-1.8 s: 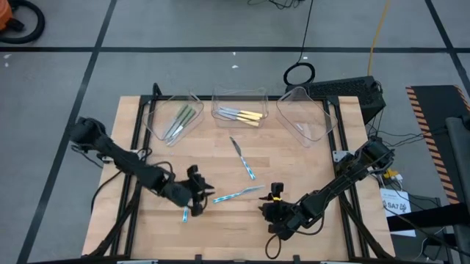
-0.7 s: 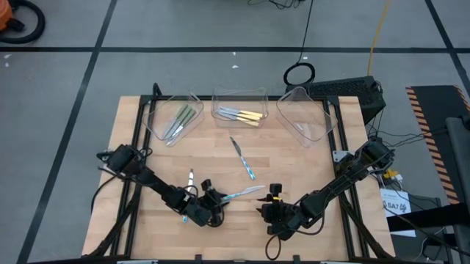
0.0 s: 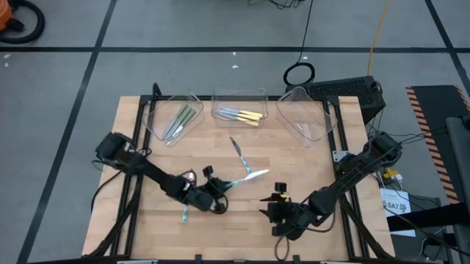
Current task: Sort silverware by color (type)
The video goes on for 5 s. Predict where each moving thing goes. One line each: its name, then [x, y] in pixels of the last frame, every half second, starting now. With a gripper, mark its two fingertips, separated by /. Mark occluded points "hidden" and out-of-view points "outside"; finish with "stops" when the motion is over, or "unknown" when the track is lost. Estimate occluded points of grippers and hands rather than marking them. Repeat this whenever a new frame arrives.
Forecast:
blue-handled knife: [245, 179] [261, 168] [271, 172] [274, 177] [262, 190] [261, 180] [263, 154] [266, 153] [266, 156] stops
robot's left gripper: [232, 183]/[232, 185] [245, 173]/[245, 175] [255, 174]/[256, 177] [256, 177]/[257, 180] [243, 188]/[243, 191] [242, 179]/[242, 182] [248, 156]/[248, 158] [249, 153]/[250, 156] [251, 155]/[251, 158] [250, 159]/[251, 161] [250, 159]/[250, 162]
robot's right gripper: [260, 209]/[260, 201] [265, 202]/[267, 194] [264, 197]/[267, 189] [262, 195]/[267, 186] [259, 205]/[263, 196] [267, 207]/[271, 199] [275, 194]/[280, 187] [255, 170]/[258, 164] [257, 164]/[259, 158] [256, 165]/[259, 159] [255, 162]/[256, 157]

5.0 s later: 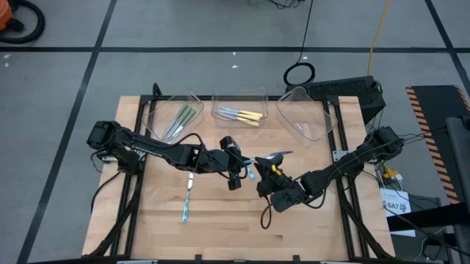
blue-handled knife: [264, 158] [261, 158] [261, 158] [264, 158] [271, 143] [280, 128] [294, 112] [301, 108] [302, 111] stops
robot's left gripper: [250, 159]/[250, 162] [248, 159]/[249, 162] [247, 153]/[250, 161] [245, 153]/[249, 163] [236, 154]/[239, 164] [227, 149]/[231, 157] [233, 154]/[236, 163] stops
robot's right gripper: [255, 162]/[256, 157] [254, 155]/[255, 154] [254, 155]/[255, 155] [258, 155]/[258, 154] [264, 147]/[264, 147] [275, 123]/[275, 122] [290, 107]/[291, 106] [302, 104]/[303, 103] [304, 107]/[305, 106] [307, 108]/[308, 108] [308, 110]/[309, 109]

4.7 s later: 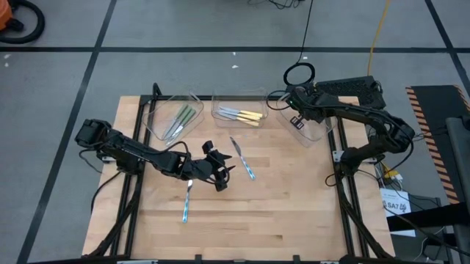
blue-handled knife: [242, 158] [242, 158] [242, 158] [242, 158] [242, 158] [242, 158] [242, 158] [242, 158] [239, 161] [236, 164] [237, 167]
robot's left gripper: [232, 157]/[235, 166] [232, 157]/[235, 166] [232, 157]/[235, 166] [232, 157]/[235, 166] [232, 157]/[235, 166] [232, 157]/[235, 166] [230, 158]/[233, 167] [229, 166]/[232, 175] stops
robot's right gripper: [308, 109]/[308, 108] [308, 110]/[308, 110] [307, 113]/[308, 111] [307, 114]/[309, 112] [304, 110]/[309, 106] [284, 125]/[288, 120] [264, 163]/[266, 156] [246, 175]/[249, 169] [247, 174]/[251, 169] [252, 173]/[253, 172] [256, 177]/[257, 175]

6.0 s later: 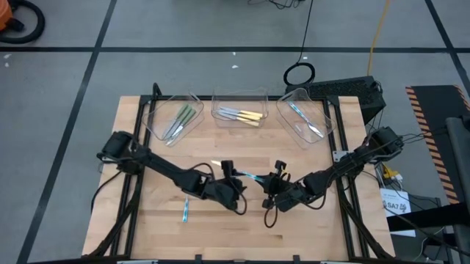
blue-handled knife: [239, 172] [241, 173] [241, 175] [242, 177] [246, 178] [252, 181] [259, 190] [267, 180] [277, 151] [288, 126] [300, 111]
robot's left gripper: [245, 175]/[247, 186] [247, 171]/[248, 183] [247, 171]/[247, 180] [246, 174]/[246, 176] [252, 174]/[252, 175] [260, 175]/[261, 177] [266, 186]/[266, 188] [266, 187]/[267, 189] [254, 175]/[259, 190] [242, 163]/[247, 177] [242, 162]/[247, 176]
robot's right gripper: [256, 179]/[256, 177] [257, 182]/[257, 180] [257, 183]/[258, 181] [257, 184]/[258, 181] [269, 187]/[272, 180] [270, 187]/[273, 180] [265, 195]/[268, 186] [267, 190]/[267, 188] [273, 166]/[274, 164] [293, 109]/[295, 107] [294, 95]/[296, 93]

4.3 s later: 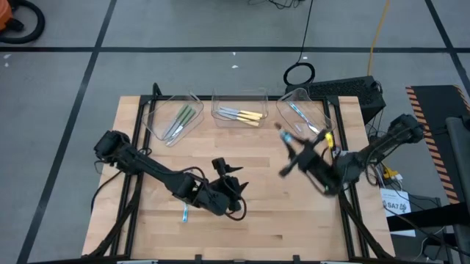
blue-handled knife: [283, 133] [297, 114] [300, 114] [300, 119] [301, 126] stops
robot's left gripper: [244, 167]/[249, 181] [243, 162]/[248, 176] [242, 162]/[247, 176] [242, 162]/[247, 176] [241, 162]/[246, 176] [238, 162]/[243, 176] [215, 166]/[222, 177] [187, 186]/[198, 194] [182, 199]/[193, 206] [181, 210]/[192, 216] [187, 212]/[190, 214]
robot's right gripper: [282, 135]/[284, 133] [297, 93]/[299, 91] [296, 100]/[298, 99] [297, 112]/[299, 111] [295, 117]/[297, 114] [293, 114]/[295, 111] [281, 144]/[282, 141] [275, 180]/[275, 177] [268, 202]/[267, 198] [267, 213]/[266, 209] [270, 216]/[269, 213]

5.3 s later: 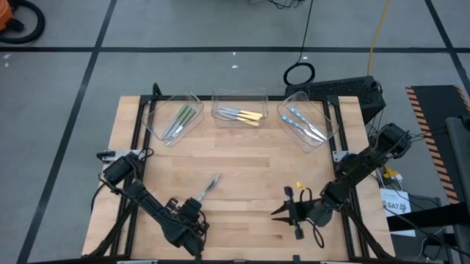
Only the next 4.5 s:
blue-handled knife: [203, 196] [222, 191] [241, 185] [249, 182] [251, 181] [252, 182] [262, 178] [275, 162] [290, 136] [297, 125]
robot's left gripper: [190, 209]/[192, 210] [203, 204]/[204, 206] [220, 189]/[221, 191] [230, 186]/[230, 188] [233, 182]/[233, 184] [235, 183]/[236, 186] [239, 177]/[242, 187] [235, 181]/[239, 191] stops
robot's right gripper: [272, 219]/[271, 215] [269, 211]/[269, 207] [259, 204]/[260, 198] [250, 191]/[251, 182] [248, 183]/[249, 177] [248, 184]/[248, 183] [256, 181]/[256, 180] [270, 163]/[270, 162] [288, 132]/[289, 131] [299, 121]/[299, 120]

